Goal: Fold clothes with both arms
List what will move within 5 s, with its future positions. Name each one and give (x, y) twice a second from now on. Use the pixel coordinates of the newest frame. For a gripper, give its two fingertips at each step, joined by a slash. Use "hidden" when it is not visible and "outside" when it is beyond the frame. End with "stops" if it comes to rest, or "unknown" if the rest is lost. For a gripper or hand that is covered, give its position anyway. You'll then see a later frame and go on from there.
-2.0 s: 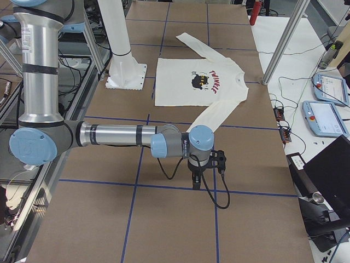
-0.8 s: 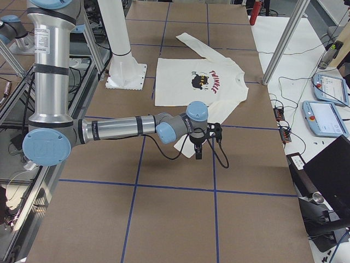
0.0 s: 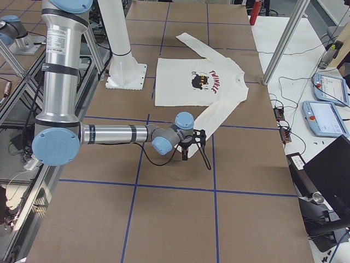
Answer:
cream long-sleeve shirt: (202, 88) (202, 88) (202, 88) (202, 87) (202, 87) (202, 86) (202, 84) (201, 81) (201, 78) stops
robot's right gripper: (185, 143)/(185, 158) (185, 143)/(185, 157) (183, 143)/(183, 157) (183, 145)/(183, 157) (183, 151)/(183, 152) (188, 143)/(188, 143) (202, 116)/(203, 116) (224, 83)/(224, 84) (228, 54)/(228, 54) (215, 57)/(215, 57) (212, 53)/(212, 53)

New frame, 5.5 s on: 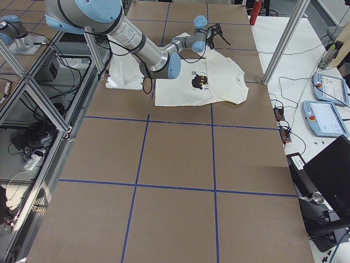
robot's left gripper: outside outside (202, 6)/(203, 10) (190, 18)/(193, 22) (182, 29)/(186, 33) (180, 32)/(184, 36) (179, 31)/(183, 36) (179, 32)/(183, 37) (180, 34)/(182, 37) (181, 36)/(181, 36) (182, 35)/(182, 36)
robot's right gripper: (212, 45)/(213, 49) (211, 41)/(213, 51) (212, 54)/(212, 63) (211, 78)/(213, 88) (204, 92)/(207, 103) stops

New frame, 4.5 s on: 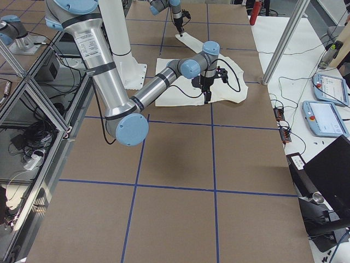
robot's left gripper: (181, 36)/(181, 36) (182, 35)/(182, 36) (199, 32)/(199, 32) (218, 37)/(218, 37) (227, 48)/(227, 48) (224, 56)/(224, 56) (223, 48)/(223, 48) (225, 54)/(226, 54) (227, 73)/(228, 73) (223, 70)/(228, 71) (213, 59)/(216, 63)
robot's right gripper: (203, 92)/(206, 103) (202, 94)/(205, 105) (197, 103)/(199, 114) (195, 112)/(197, 124) (196, 115)/(197, 127) (197, 115)/(197, 127) (197, 114)/(198, 127) (197, 114)/(198, 127) (197, 115)/(198, 127) (197, 113)/(197, 126) (195, 104)/(194, 117)

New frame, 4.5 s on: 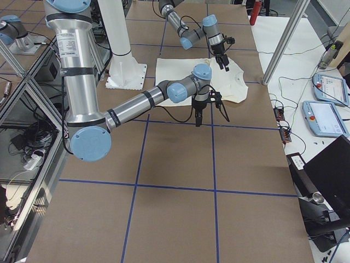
robot's left gripper: (223, 70)/(228, 71) (213, 59)/(216, 63) (199, 41)/(200, 46) (195, 36)/(195, 40) stops
robot's right gripper: (197, 113)/(197, 126) (195, 104)/(194, 117) (181, 94)/(179, 106) (166, 93)/(163, 103) (163, 97)/(160, 107) (162, 101)/(159, 111) (161, 101)/(159, 110) (159, 101)/(157, 110) (158, 103)/(156, 108) stops

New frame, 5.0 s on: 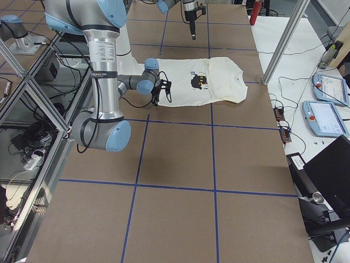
robot's left gripper: (194, 36)/(194, 40) (195, 36)/(194, 40) (195, 36)/(195, 40) (195, 36)/(194, 41) (185, 43)/(186, 48) (164, 54)/(167, 60) (157, 56)/(160, 63) (158, 57)/(161, 64) stops
robot's right gripper: (157, 101)/(156, 105) (157, 101)/(157, 105) (158, 101)/(157, 104) (157, 102)/(157, 102) (159, 101)/(159, 101) (160, 97)/(160, 97) (160, 95)/(160, 95) stops

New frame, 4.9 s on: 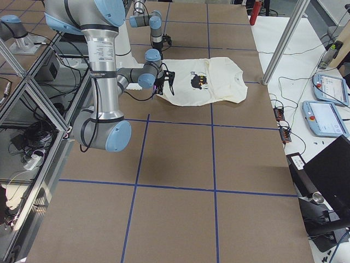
cream long-sleeve shirt: (201, 81) (201, 81) (201, 81) (201, 81) (192, 79) (185, 77) (190, 78) (195, 78) (200, 78) (202, 78) (203, 78)
robot's left gripper: (159, 59)/(161, 63) (159, 60)/(160, 62) (159, 60)/(160, 62) (159, 58)/(159, 59) (154, 52)/(154, 52) (147, 45)/(147, 46) (153, 43)/(153, 43) (175, 39)/(175, 40) (190, 41)/(190, 41) (204, 41)/(204, 41) (211, 49)/(211, 50)
robot's right gripper: (162, 94)/(162, 94) (162, 94)/(162, 94) (162, 94)/(162, 95) (161, 93)/(161, 93) (153, 90)/(153, 90) (138, 83)/(138, 83) (149, 83)/(149, 83) (178, 83)/(178, 83) (202, 84)/(202, 84) (216, 85)/(216, 85) (222, 93)/(222, 93)

